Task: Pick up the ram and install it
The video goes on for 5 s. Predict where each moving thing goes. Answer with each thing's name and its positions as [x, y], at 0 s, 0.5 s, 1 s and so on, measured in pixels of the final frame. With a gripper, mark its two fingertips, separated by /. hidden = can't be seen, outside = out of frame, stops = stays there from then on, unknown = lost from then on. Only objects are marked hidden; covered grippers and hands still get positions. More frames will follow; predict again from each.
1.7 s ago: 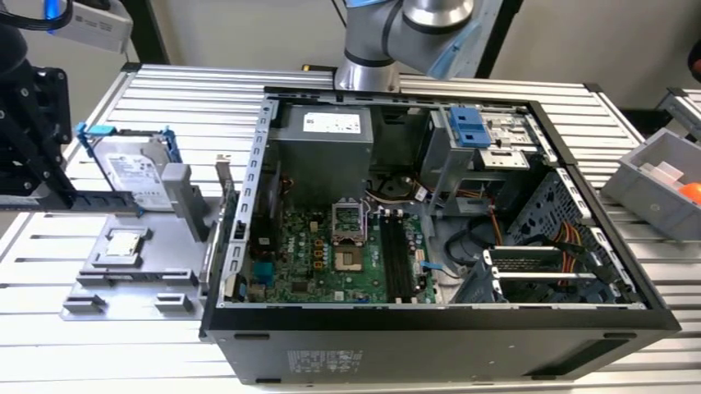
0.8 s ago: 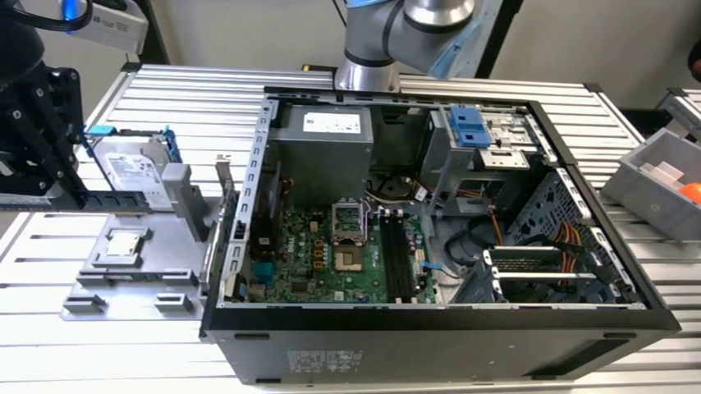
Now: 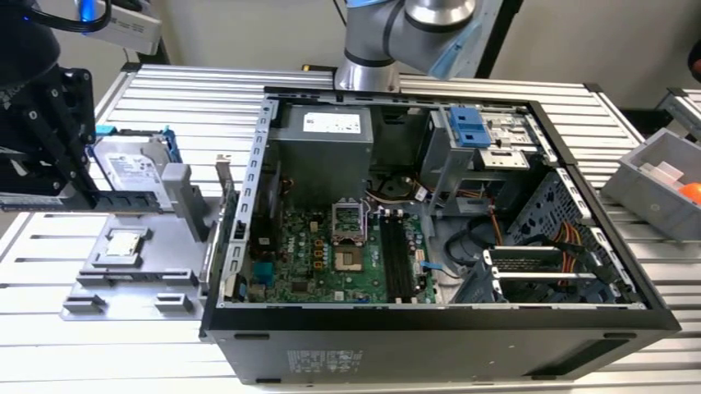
RAM stick: [77, 201] [85, 201] [91, 201] [96, 201] [101, 201] [106, 201] [111, 201] [115, 201] [120, 201] [123, 201] [127, 201]
gripper: [85, 204]/[85, 204] [92, 204]/[92, 204] [99, 204]/[99, 204] [104, 204]/[104, 204] [109, 204]/[109, 204] [115, 204]/[115, 204] [119, 204]/[119, 204] [124, 204]/[124, 204] [129, 204]/[129, 204] [133, 204]/[133, 204] [137, 204]/[137, 204]

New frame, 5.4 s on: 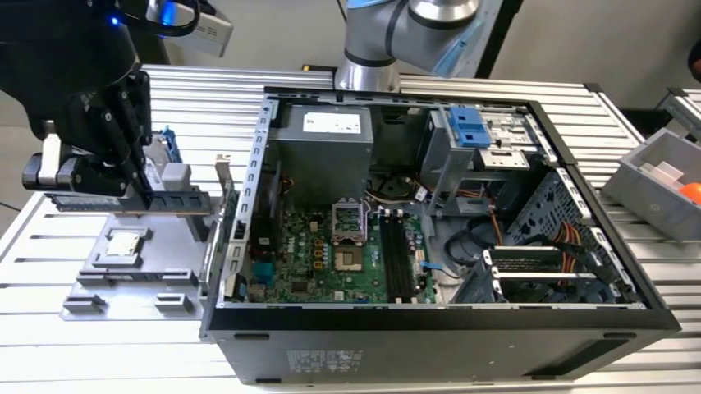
RAM stick: [129, 201] [133, 201] [136, 201] [140, 201] [143, 201] [147, 201] [149, 201] [151, 201] [154, 201] [157, 201] [161, 201]
gripper: [141, 204]/[141, 204] [144, 204]/[144, 204] [148, 204]/[148, 204] [152, 204]/[152, 204] [155, 204]/[155, 204] [158, 204]/[158, 204] [160, 204]/[160, 204] [162, 204]/[162, 204] [164, 204]/[164, 204] [167, 204]/[167, 204] [171, 204]/[171, 204]

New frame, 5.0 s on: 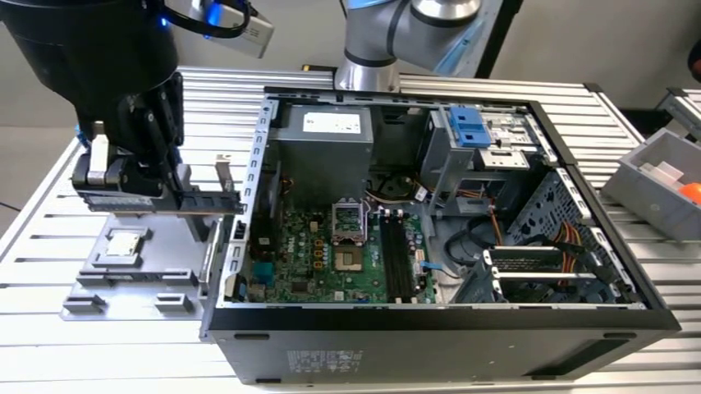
RAM stick: [161, 201] [168, 201] [174, 201] [180, 201] [186, 201] [193, 201] [200, 201] [206, 201] [211, 201] [216, 201] [222, 201]
gripper: [171, 204]/[171, 204] [179, 204]/[179, 204] [186, 204]/[186, 204] [192, 204]/[192, 204] [198, 204]/[198, 204] [204, 204]/[204, 204] [213, 204]/[213, 204] [218, 204]/[218, 204] [223, 204]/[223, 204] [229, 204]/[229, 204] [235, 204]/[235, 204]

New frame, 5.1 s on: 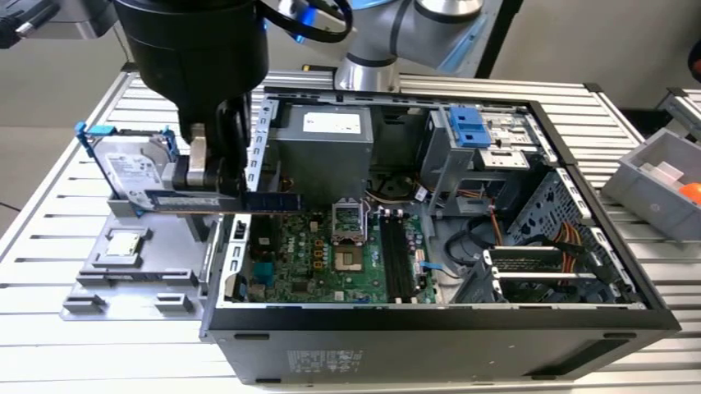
RAM stick: [223, 201] [230, 201] [237, 201] [244, 201] [250, 201] [254, 201] [257, 201] [262, 201] [265, 201] [269, 201] [272, 201]
gripper: [236, 204]/[236, 204] [242, 204]/[242, 204] [249, 204]/[249, 204] [256, 204]/[256, 204] [263, 204]/[263, 204] [266, 204]/[266, 204] [269, 204]/[269, 204] [273, 204]/[273, 204] [276, 204]/[276, 204] [279, 204]/[279, 204] [283, 204]/[283, 204]

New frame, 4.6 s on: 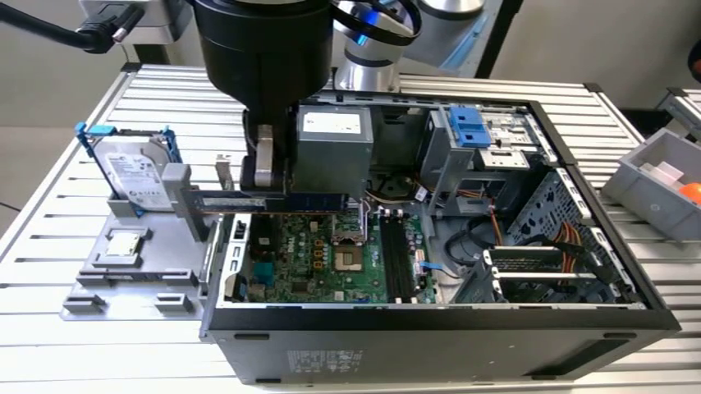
RAM stick: [269, 201] [273, 201] [276, 201] [278, 201] [279, 201] [280, 201] [281, 201] [283, 201] [285, 201] [288, 201] [291, 201]
gripper: [280, 204]/[280, 204] [283, 204]/[283, 204] [285, 204]/[285, 204] [287, 204]/[287, 204] [289, 204]/[289, 204] [290, 204]/[290, 204] [291, 204]/[291, 204] [292, 204]/[292, 204] [295, 204]/[295, 204] [298, 205]/[298, 205] [301, 205]/[301, 205]

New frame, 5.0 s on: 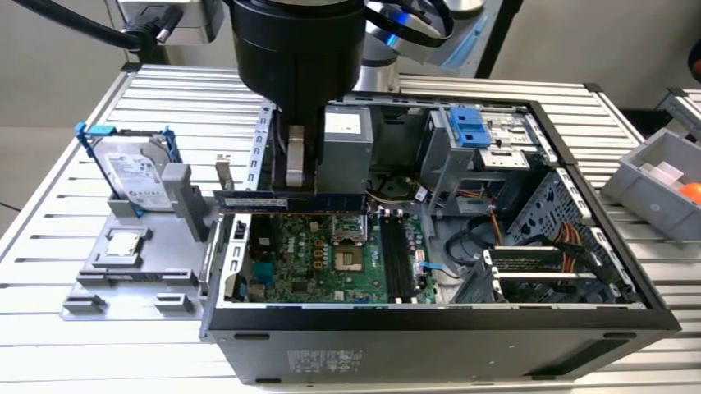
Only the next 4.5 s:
RAM stick: [291, 201] [294, 201] [298, 201] [301, 201] [304, 202] [306, 202] [309, 202] [314, 202] [319, 202] [325, 202]
gripper: [301, 205]/[301, 205] [304, 205]/[304, 205] [308, 205]/[308, 205] [311, 205]/[311, 205] [313, 205]/[313, 205] [316, 205]/[316, 205] [319, 205]/[319, 205] [322, 205]/[322, 205] [327, 205]/[327, 205] [334, 205]/[334, 205]

